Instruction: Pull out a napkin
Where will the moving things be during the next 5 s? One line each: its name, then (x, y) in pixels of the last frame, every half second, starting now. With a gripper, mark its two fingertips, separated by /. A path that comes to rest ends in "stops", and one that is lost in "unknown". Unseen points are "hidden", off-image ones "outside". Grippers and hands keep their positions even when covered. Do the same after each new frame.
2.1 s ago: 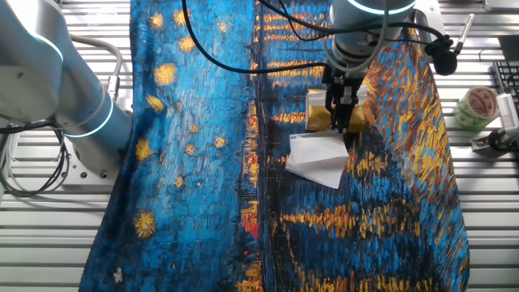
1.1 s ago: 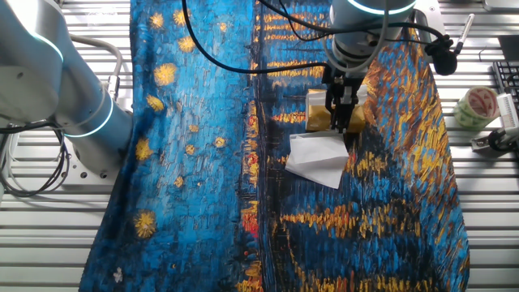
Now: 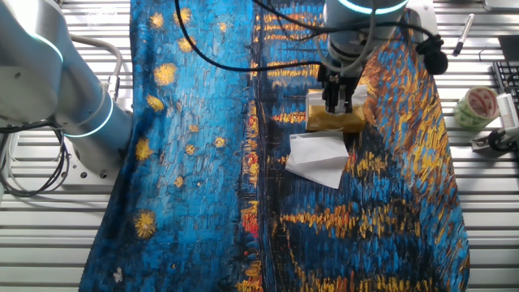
gripper: (331, 105)/(331, 114) (330, 110)/(330, 110) (332, 106)/(332, 106) (332, 103)/(332, 103) (333, 95)/(333, 108) (333, 89)/(333, 105) (334, 87)/(333, 104) (334, 91)/(334, 101) stops

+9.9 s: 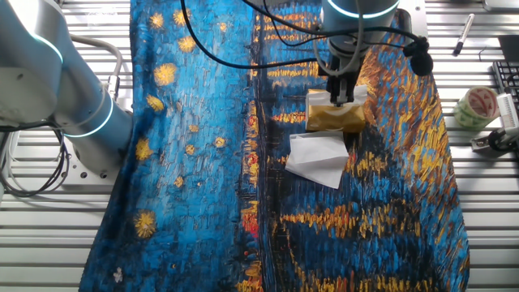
gripper: (336, 93)/(336, 102) (336, 93)/(336, 102) (334, 92)/(334, 100) (336, 87)/(336, 95) (336, 86)/(336, 94) (336, 83)/(336, 96) (336, 78)/(336, 102) (336, 81)/(335, 105) (335, 84)/(334, 107) (334, 87)/(333, 110) (337, 91)/(336, 106)

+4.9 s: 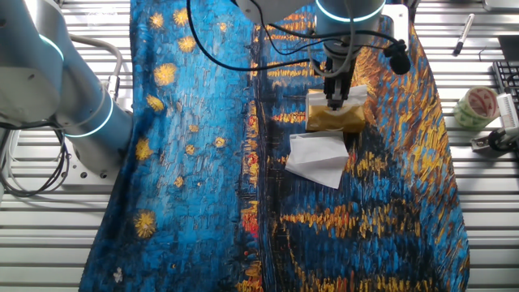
gripper: (335, 90)/(335, 106) (338, 91)/(337, 106) (338, 91)/(337, 106) (337, 95)/(337, 103) (337, 98)/(337, 100) (337, 99)/(337, 99) (338, 97)/(338, 97) (339, 95)/(339, 95) (339, 93)/(339, 93) (339, 91)/(339, 91) (339, 88)/(339, 88)

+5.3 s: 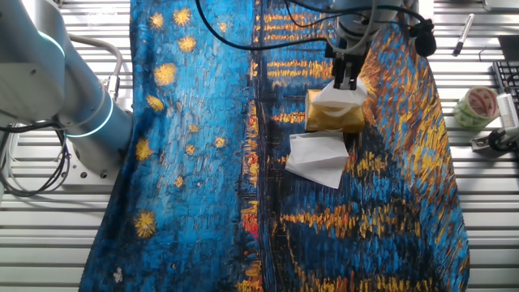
white paper napkin: (341, 93) (341, 92) (341, 91) (340, 89) (339, 87) (338, 85) (338, 84) (337, 83) (336, 81) (335, 78) (335, 75)
gripper: (340, 87)/(340, 87) (340, 84)/(340, 84) (339, 81)/(339, 81) (339, 77)/(339, 77) (338, 76)/(338, 76) (337, 72)/(337, 72) (337, 70)/(337, 70) (336, 68)/(336, 68) (335, 66)/(335, 66) (334, 63)/(334, 63) (333, 60)/(333, 60)

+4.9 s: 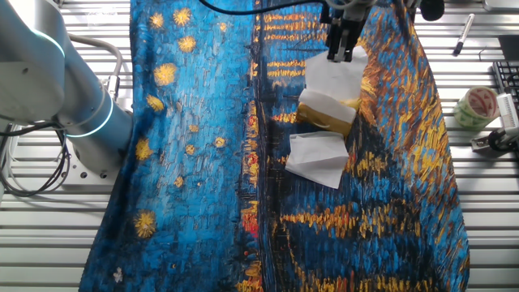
white paper napkin: (335, 75) (333, 73) (331, 71) (331, 71) (330, 72) (332, 78) (331, 83) (329, 89) (329, 97) (329, 102) (329, 108)
gripper: (333, 60)/(333, 60) (332, 59)/(332, 59) (330, 57)/(330, 57) (331, 57)/(331, 57) (330, 59)/(330, 59) (331, 65)/(331, 65) (330, 71)/(330, 71) (329, 79)/(329, 79) (327, 87)/(327, 87) (328, 94)/(328, 94) (330, 99)/(330, 99)

